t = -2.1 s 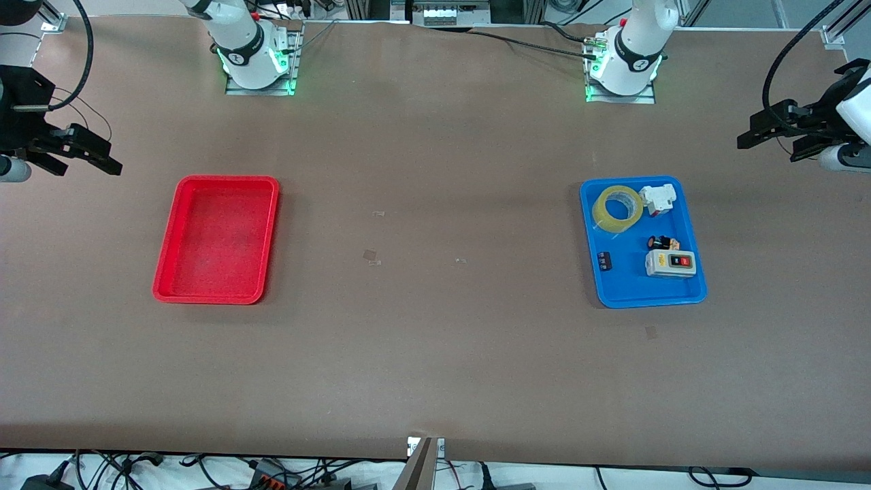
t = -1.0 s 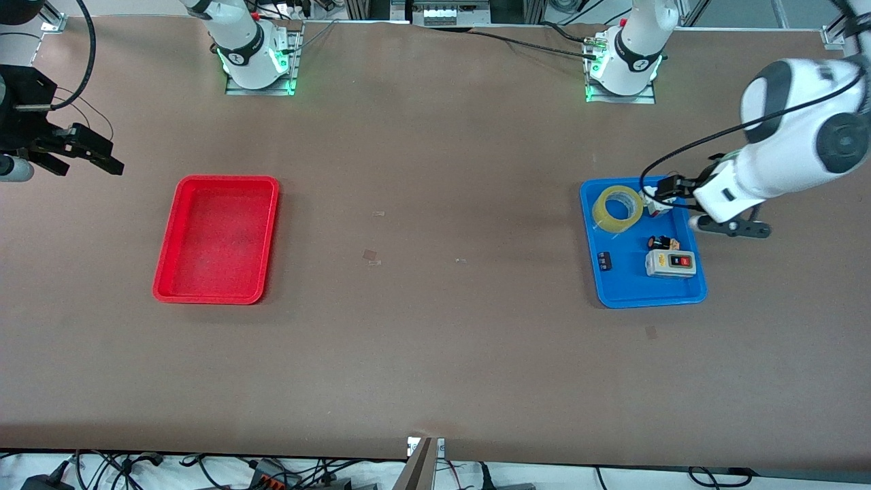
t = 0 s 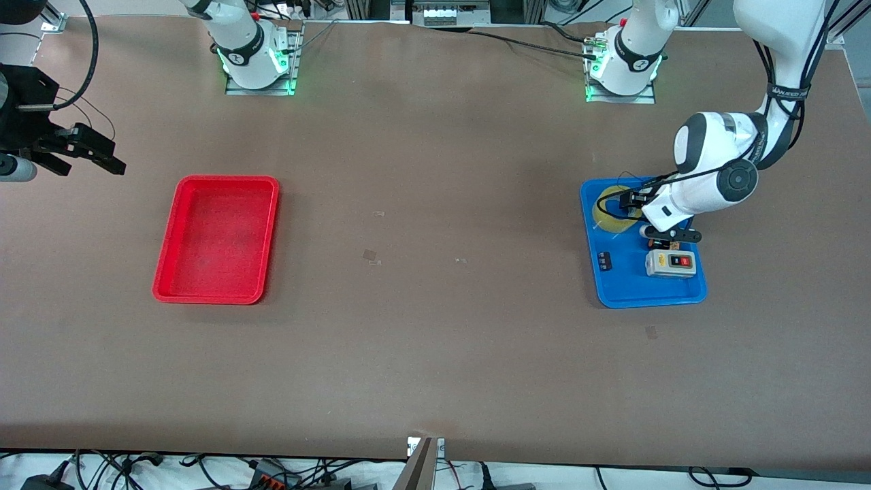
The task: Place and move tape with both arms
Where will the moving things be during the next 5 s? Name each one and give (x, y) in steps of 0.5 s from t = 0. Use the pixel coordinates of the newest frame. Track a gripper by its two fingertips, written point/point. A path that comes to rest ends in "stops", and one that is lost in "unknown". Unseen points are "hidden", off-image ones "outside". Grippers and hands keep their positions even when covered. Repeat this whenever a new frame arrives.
yellow tape roll: (618, 208) (618, 206) (604, 211) (474, 232) (429, 236) (423, 237) (423, 237) (423, 237) (423, 237) (423, 237) (354, 241)
robot's left gripper: (623, 205)/(654, 208) (633, 204)/(641, 205) (620, 210)/(628, 210) (489, 224)/(496, 222) (426, 232)/(445, 224) (477, 247)/(512, 229) (578, 226)/(620, 215) (686, 168)/(734, 173) (739, 157)/(798, 167) (748, 159)/(806, 169) (746, 155)/(802, 165)
robot's right gripper: (60, 166)/(114, 167) (60, 166)/(114, 167) (59, 166)/(114, 166) (64, 169)/(118, 169) (86, 183)/(137, 182) (145, 201)/(192, 195) (297, 234)/(337, 223) (372, 234)/(409, 229) (384, 235)/(420, 232) (391, 237)/(412, 235) (396, 240)/(407, 239)

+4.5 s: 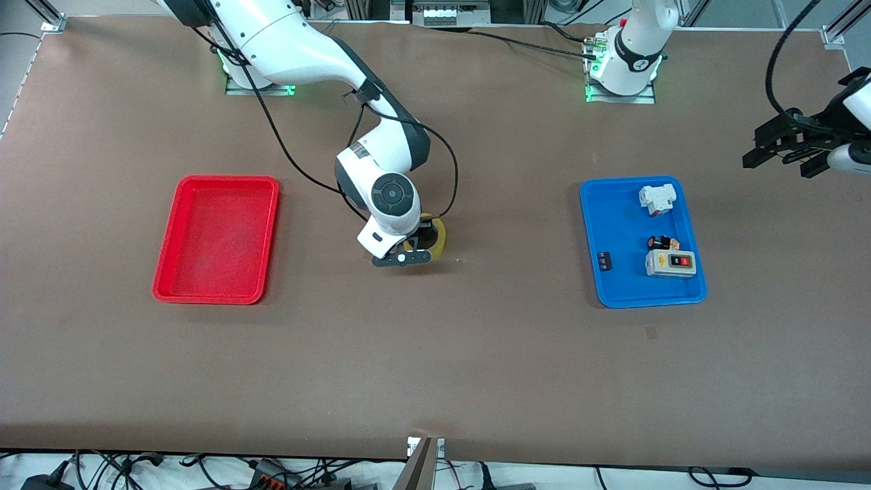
yellow tape roll: (423, 237) (347, 241) (271, 245) (209, 248) (222, 242) stops
robot's left gripper: (750, 160)/(808, 169) (744, 155)/(800, 165) (743, 156)/(801, 165) (744, 159)/(801, 162) (743, 160)/(800, 163) (745, 161)/(802, 163) (744, 162)/(801, 164) (744, 162)/(800, 164) (742, 160)/(799, 162) (734, 157)/(790, 160) (727, 157)/(782, 160)
robot's right gripper: (391, 237)/(412, 235) (397, 240)/(406, 240) (314, 263)/(323, 264) (175, 244)/(183, 245) (198, 237)/(206, 238) (198, 238)/(206, 239) (181, 236)/(206, 238) (93, 209)/(144, 212) (54, 212)/(110, 217) (44, 220)/(99, 225) (66, 198)/(119, 199)

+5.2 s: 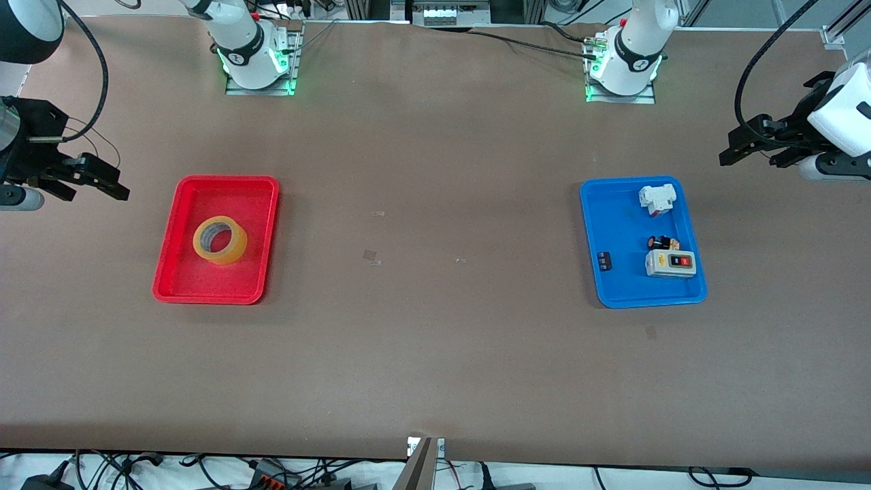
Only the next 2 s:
robot's right gripper: (65, 191)/(118, 192) (59, 181)/(113, 182) (56, 179)/(109, 181) (54, 172)/(108, 174) (54, 171)/(108, 173)

